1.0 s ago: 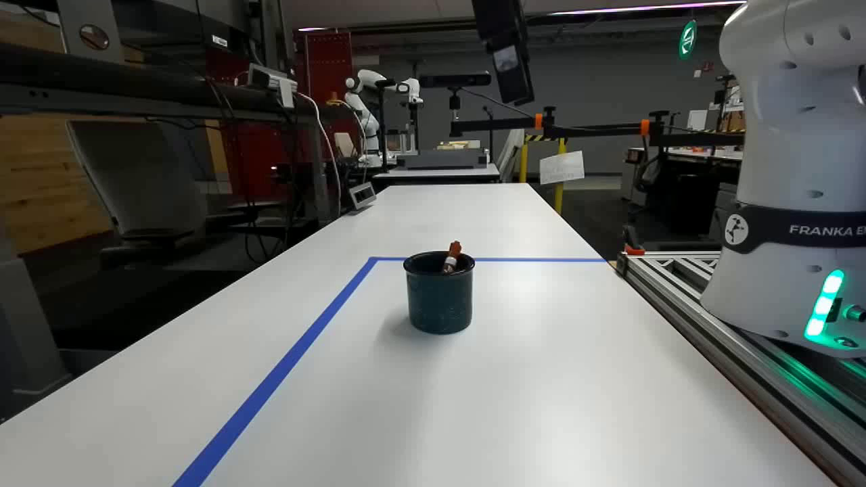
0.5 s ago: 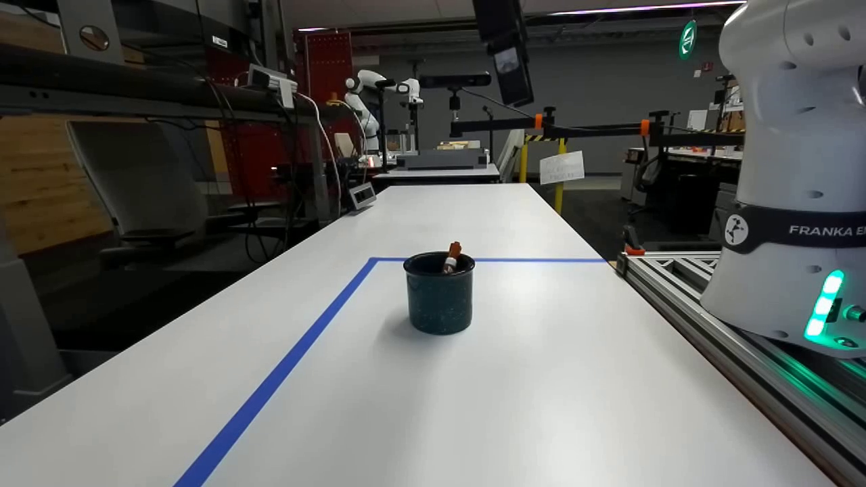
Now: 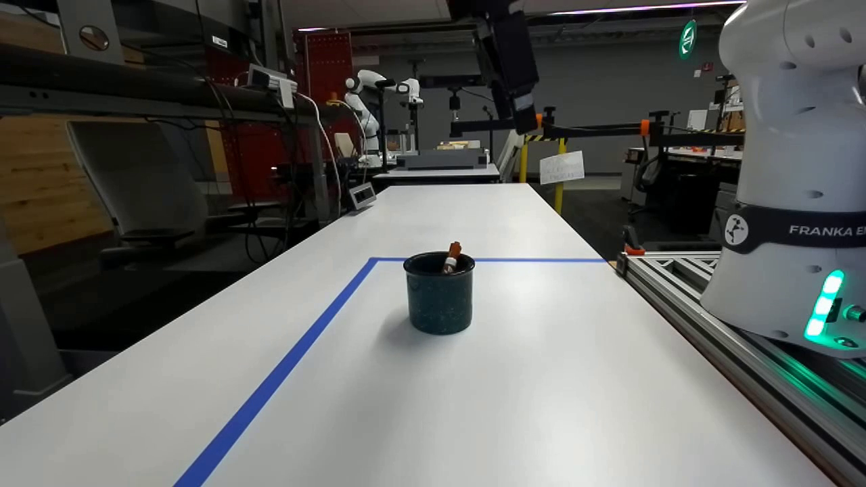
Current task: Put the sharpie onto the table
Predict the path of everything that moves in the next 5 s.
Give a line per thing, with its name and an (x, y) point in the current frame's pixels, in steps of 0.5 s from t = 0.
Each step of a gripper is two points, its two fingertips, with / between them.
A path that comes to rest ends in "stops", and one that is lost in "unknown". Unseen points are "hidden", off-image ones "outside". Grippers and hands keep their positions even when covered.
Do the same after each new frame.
brown and white marker: (442, 281) (442, 281) (442, 281) (442, 281) (442, 281) (442, 281) (442, 281) (442, 281) (442, 281) (436, 276) (430, 257)
gripper: (507, 117)/(526, 132) (453, 161)/(482, 188) (438, 186)/(468, 214) (438, 192)/(472, 220) (426, 199)/(469, 222) (423, 218)/(470, 239) (439, 235)/(469, 248) (442, 239)/(465, 249) (447, 246)/(464, 254) (450, 249)/(459, 253) (453, 222)/(462, 226)

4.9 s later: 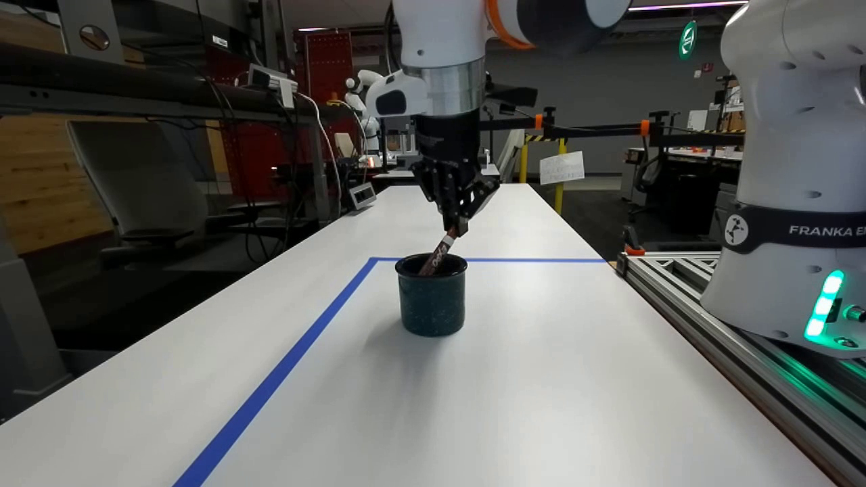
brown and white marker: (433, 260) (412, 242) (391, 224) (383, 276) (395, 306) (415, 302) (420, 299) (402, 308) (390, 318) (379, 323) (361, 321)
dark teal mug: (432, 295) (432, 295) (432, 295) (432, 295) (438, 290) (446, 282) (450, 275) stops
gripper: (450, 228)/(459, 232) (450, 169)/(459, 175) (418, 181)/(430, 188) (399, 247)/(410, 252) (410, 280)/(421, 285) (425, 277)/(436, 280) (431, 270)/(441, 271) (409, 275)/(419, 276) (401, 298)/(411, 300) (375, 288)/(409, 296) (372, 231)/(413, 246)

